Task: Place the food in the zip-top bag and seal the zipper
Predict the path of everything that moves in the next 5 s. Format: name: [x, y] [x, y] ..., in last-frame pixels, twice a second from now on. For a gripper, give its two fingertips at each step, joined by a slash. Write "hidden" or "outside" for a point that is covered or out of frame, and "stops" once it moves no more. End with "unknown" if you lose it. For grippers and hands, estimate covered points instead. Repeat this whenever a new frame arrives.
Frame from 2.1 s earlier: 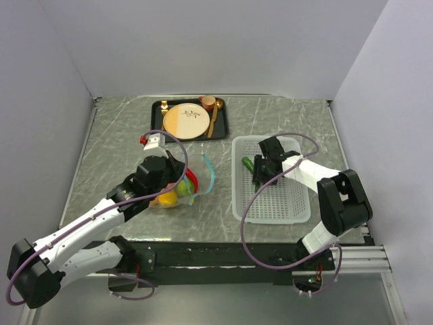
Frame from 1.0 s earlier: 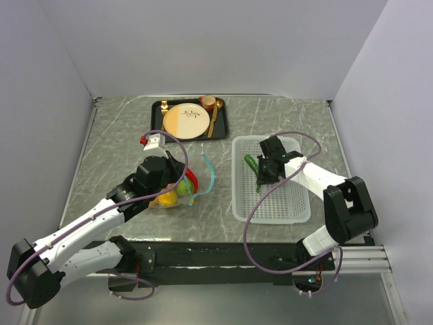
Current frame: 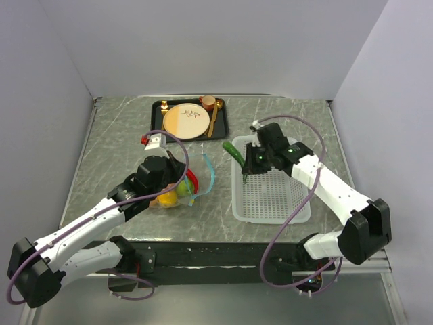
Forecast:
green chili pepper: [237, 157] [220, 172] [206, 171] [197, 166] [190, 167] [192, 169] [195, 173] [193, 169] [188, 167] [187, 173] [186, 174]
robot's right gripper: [243, 172]/[245, 172] [231, 188]/[233, 187] [217, 183]/[219, 182] [207, 174]/[209, 173] [197, 179]/[198, 178] [201, 180]/[203, 180] [204, 184]/[206, 183] [200, 179]/[202, 179] [197, 179]/[199, 179] [187, 178]/[199, 176] [211, 176]/[224, 175]

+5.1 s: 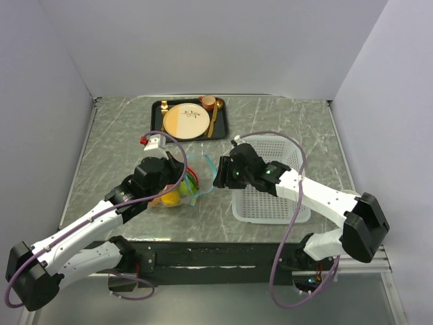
green chili pepper: [186, 175] [186, 175] [186, 175] [185, 175] [183, 176] [183, 175] hidden hidden [185, 163] stops
clear zip-top bag with blue zipper: [181, 181] [181, 181] [181, 181] [180, 181] [179, 181] [182, 180] [185, 177] [188, 174] stops
robot's left gripper: [186, 165]/[186, 165] [184, 167]/[184, 167] [182, 167]/[182, 167] [178, 166]/[178, 166] [180, 168]/[180, 168] [198, 171]/[198, 171] [206, 175]/[208, 175] [190, 168]/[206, 169] [181, 191]/[195, 189] [193, 198]/[203, 191] [198, 193]/[203, 186]
robot's right gripper: [214, 183]/[225, 184] [209, 181]/[216, 182] [208, 178]/[216, 180] [209, 178]/[217, 179] [207, 178]/[207, 178] [206, 170]/[206, 170] [207, 165]/[207, 165] [213, 161]/[213, 161] [212, 156]/[212, 156] stops

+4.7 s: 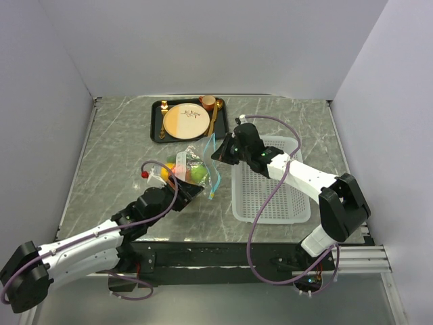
robot's left gripper: [196, 194]/[202, 187] [198, 197]/[203, 189] [202, 196]/[207, 188] [203, 192]/[205, 188] stops
robot's right gripper: [213, 156]/[213, 156] [213, 156]/[213, 156] [213, 157]/[213, 157] [213, 158]/[213, 158] [213, 158]/[213, 158] [212, 157]/[218, 159] [223, 171]/[230, 173] [209, 197]/[214, 198] [206, 197]/[211, 198] [205, 198]/[209, 199] [205, 197]/[206, 197]

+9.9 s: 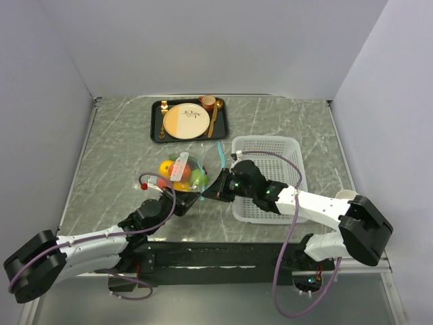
green chili pepper: [186, 162] [187, 162] [188, 163] [188, 164] [190, 164] [192, 163] stops
robot's left gripper: [200, 193]/[200, 193] [200, 194]/[200, 194] [203, 199]/[203, 199] [204, 199]/[204, 199] [201, 198]/[201, 198] [199, 198]/[199, 198] [197, 200]/[197, 200] stops
robot's right gripper: [203, 194]/[204, 194] [204, 193]/[205, 193] [207, 193]/[208, 194] [211, 189]/[212, 189] [213, 184]/[214, 184] [216, 177]/[218, 178] [220, 174]/[221, 175] [222, 163]/[224, 163] [222, 171]/[230, 175] [216, 178]/[221, 180] [217, 179]/[219, 180]

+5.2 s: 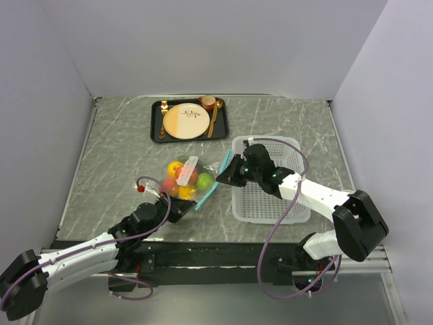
robot's right gripper: [217, 179]/[218, 179] [216, 175]/[217, 175] [217, 174]/[218, 174] [220, 170]/[220, 171] [221, 166]/[222, 167] [225, 157]/[226, 158] [224, 152]/[230, 157] [222, 158]/[226, 161] stops

